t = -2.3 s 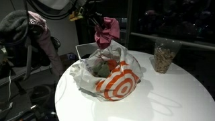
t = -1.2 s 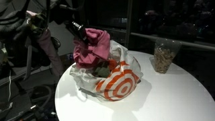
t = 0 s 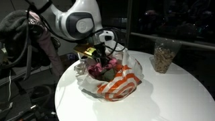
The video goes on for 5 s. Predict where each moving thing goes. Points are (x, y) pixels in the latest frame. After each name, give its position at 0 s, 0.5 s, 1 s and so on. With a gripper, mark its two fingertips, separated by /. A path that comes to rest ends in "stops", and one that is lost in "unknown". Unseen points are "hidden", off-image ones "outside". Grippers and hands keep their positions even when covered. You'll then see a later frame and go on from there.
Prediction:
black bowl: hidden (89, 58) (89, 58) (89, 58) (89, 58) (89, 58) (89, 58) (89, 58) (89, 58) (90, 56) (92, 52)
gripper: (104, 69)/(103, 69) (111, 74)/(108, 73) (109, 61)/(101, 59) (100, 42)/(90, 41) (91, 42)/(82, 40) (95, 54)/(88, 51) (95, 62)/(89, 58) (96, 66)/(92, 63) (96, 65)/(95, 64) (96, 61)/(95, 61) (98, 56)/(98, 56)

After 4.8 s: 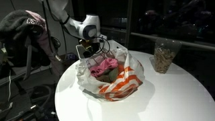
pink cloth: (104, 68) (104, 68) (104, 68) (104, 68) (104, 68) (105, 69) (108, 71) (109, 71) stops
black bowl: (91, 54) (93, 49) (95, 43) (96, 39) (97, 44) (101, 56) (105, 69) (107, 67) (106, 66) stops
white and orange plastic bag: (110, 75) (110, 75) (110, 75) (110, 75) (110, 75) (111, 75) (113, 76) (114, 76) stops
orange and green plush toy: (115, 73) (115, 73) (115, 73) (115, 73) (115, 73) (116, 75) (119, 77) (120, 75) stops
brown plush toy: (103, 80) (103, 80) (103, 80) (103, 80) (103, 80) (104, 81) (107, 83) (109, 81) stops
gripper: (97, 59)/(97, 59) (100, 50)/(100, 50) (102, 46)/(101, 45) (100, 46)/(100, 45) (101, 48)/(100, 47) (101, 67)/(101, 66) (106, 78)/(106, 77) (109, 73)/(109, 72) (110, 75)/(110, 75) (109, 78)/(109, 72) (104, 72)/(103, 64)

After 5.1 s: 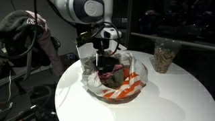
black bowl: (107, 65) (106, 65) (105, 64) (104, 64) (103, 65) (103, 64) (103, 64) (103, 64) (101, 65) (95, 68) (94, 69)
gripper: (101, 73)/(101, 64) (94, 77)/(95, 68) (89, 84)/(91, 76) (92, 84)/(93, 81) (91, 84)/(91, 83) (97, 73)/(97, 72) (95, 68)/(97, 65) (94, 72)/(96, 65) (90, 75)/(91, 68) (85, 80)/(87, 75) (89, 78)/(89, 76)

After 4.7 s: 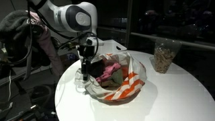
black bowl: (93, 69) (94, 69) (98, 68) (104, 65) (102, 66) (99, 67) (98, 68) stops
gripper: (86, 80)/(87, 76) (90, 76)/(90, 76) (92, 73)/(92, 72) (98, 61)/(98, 60) (99, 54)/(100, 53) (95, 52)/(96, 48) (91, 55)/(87, 50) (90, 65)/(82, 61) (89, 64)/(78, 63) (90, 70)/(78, 69) (84, 76)/(76, 73)

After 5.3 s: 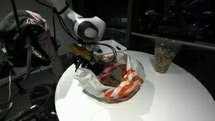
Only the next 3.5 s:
pink cloth: (108, 71) (108, 72) (109, 70) (110, 67) (107, 67) (104, 66) (103, 67) (101, 68)
black bowl: (96, 68) (95, 68) (98, 64) (103, 61) (97, 61) (92, 62) (91, 63) (90, 64)
white and orange plastic bag: (111, 77) (111, 77) (111, 74) (111, 71) (107, 69) (104, 68) (103, 68) (102, 69)
orange and green plush toy: (119, 73) (118, 73) (118, 73) (118, 73) (113, 74) (108, 75) (107, 76) (107, 77)
brown plush toy: (110, 82) (109, 81) (108, 78) (107, 76) hidden hidden hidden hidden
gripper: (80, 74)/(76, 72) (77, 72)/(77, 72) (79, 60)/(79, 60) (81, 44)/(81, 44) (79, 34)/(79, 34) (75, 43)/(73, 42) (85, 44)/(76, 41) (92, 43)/(81, 39)

